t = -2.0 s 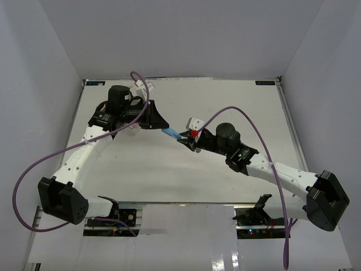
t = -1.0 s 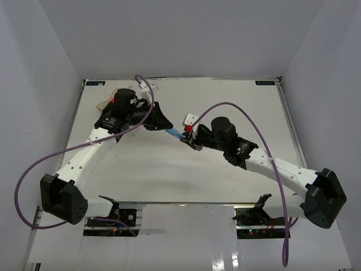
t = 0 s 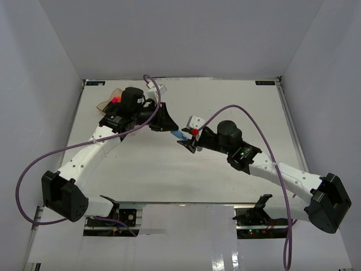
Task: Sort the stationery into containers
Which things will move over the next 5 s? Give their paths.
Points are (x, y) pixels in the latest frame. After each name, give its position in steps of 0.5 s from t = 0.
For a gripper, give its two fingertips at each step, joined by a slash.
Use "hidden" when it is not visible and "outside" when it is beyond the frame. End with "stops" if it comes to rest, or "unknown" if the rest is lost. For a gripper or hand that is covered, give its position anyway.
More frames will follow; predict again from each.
blue correction tape pen: (178, 134) (163, 122) (139, 115) (137, 113) (140, 120) (140, 120) (140, 120) (140, 120) (140, 120) (140, 120) hidden
green correction tape pen: hidden (220, 138) hidden hidden hidden hidden (220, 138) hidden hidden (213, 131) (196, 126)
robot's left gripper: (176, 127)/(178, 127) (160, 115)/(162, 116) (130, 110)/(131, 109) (132, 111)/(134, 110) (128, 114)/(136, 108) (121, 103)/(135, 97) (123, 115)/(138, 111) (125, 116)/(139, 111) (126, 116)/(141, 112) (134, 119)/(147, 115) (159, 130)/(169, 127)
robot's right gripper: (177, 141)/(181, 129) (185, 155)/(193, 137) (193, 156)/(204, 142) (197, 153)/(211, 140) (202, 154)/(218, 144) (214, 145)/(233, 142) (215, 149)/(230, 148) (217, 148)/(226, 148) (220, 148)/(224, 148) (215, 143)/(218, 142) (197, 136)/(200, 134)

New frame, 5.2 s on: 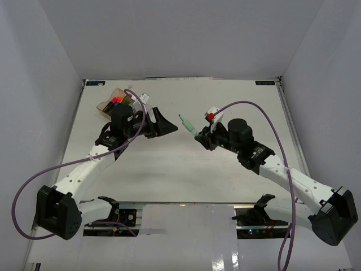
robot's left gripper: (166, 130)/(177, 127) (174, 121)/(185, 118) (181, 119)/(184, 118) (181, 117)/(182, 117) (180, 118)/(182, 118) (182, 116)/(185, 116) (171, 110)/(175, 109) (176, 121)/(181, 121) (180, 123)/(185, 123) (182, 126)/(187, 127) (183, 126)/(188, 127)

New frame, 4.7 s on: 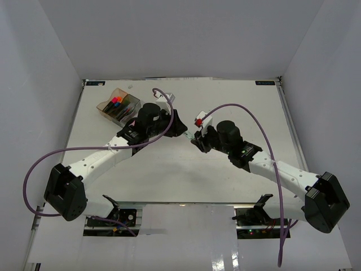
robot's left gripper: (182, 127)/(187, 128) (184, 123)/(189, 124) (174, 113)/(179, 114) (170, 115)/(177, 115) (178, 117)/(183, 117) (178, 118)/(184, 118) (174, 117)/(179, 119) (180, 124)/(184, 125) (182, 125)/(183, 126) stops

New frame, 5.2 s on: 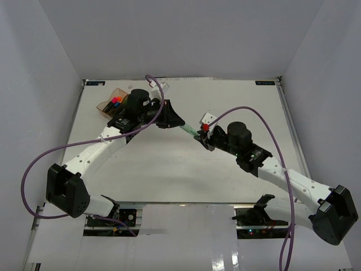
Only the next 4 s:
green correction tape pen: (189, 129) (189, 132) (188, 134) (167, 116) (139, 112) (142, 115) (144, 117) stops
robot's left gripper: (184, 124)/(185, 124) (184, 123)/(186, 123) (187, 130)/(188, 130) (160, 112)/(162, 112) (131, 107)/(133, 106) (133, 111)/(135, 110) (127, 116)/(138, 107) (104, 111)/(122, 108) (105, 135)/(123, 133)
robot's right gripper: (193, 135)/(195, 132) (194, 135)/(196, 131) (187, 137)/(197, 120) (195, 155)/(205, 139) (200, 158)/(211, 142) (204, 157)/(216, 141) (207, 156)/(220, 142) (232, 139)/(252, 133) (245, 143)/(266, 140)

